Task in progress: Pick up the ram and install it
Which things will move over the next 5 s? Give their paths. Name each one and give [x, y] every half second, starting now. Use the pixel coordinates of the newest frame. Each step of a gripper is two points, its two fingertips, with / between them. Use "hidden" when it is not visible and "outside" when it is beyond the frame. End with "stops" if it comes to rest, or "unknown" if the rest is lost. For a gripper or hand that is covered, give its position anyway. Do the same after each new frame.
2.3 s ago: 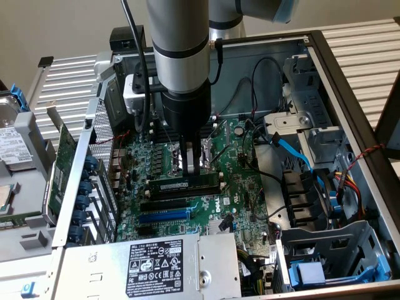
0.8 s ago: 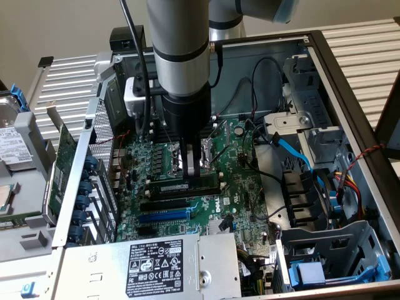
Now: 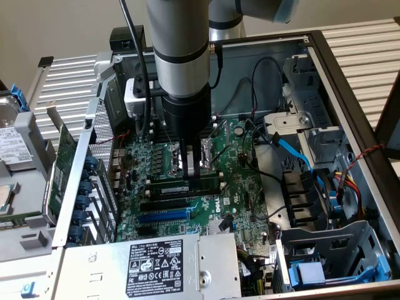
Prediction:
black robot gripper: [194, 188]/[194, 184] [193, 187]/[193, 183] [192, 186]/[192, 181] [192, 185]/[192, 180] [191, 183]/[191, 179] [190, 182]/[190, 178] [189, 182]/[189, 178] [188, 181]/[188, 177] stops

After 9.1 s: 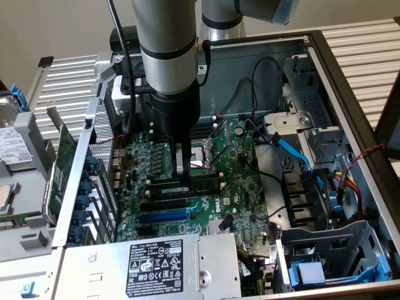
black robot gripper: [185, 184]/[185, 181] [185, 183]/[185, 180] [184, 181]/[184, 179] [184, 180]/[184, 178] [184, 179]/[184, 176] [184, 178]/[184, 176] stops

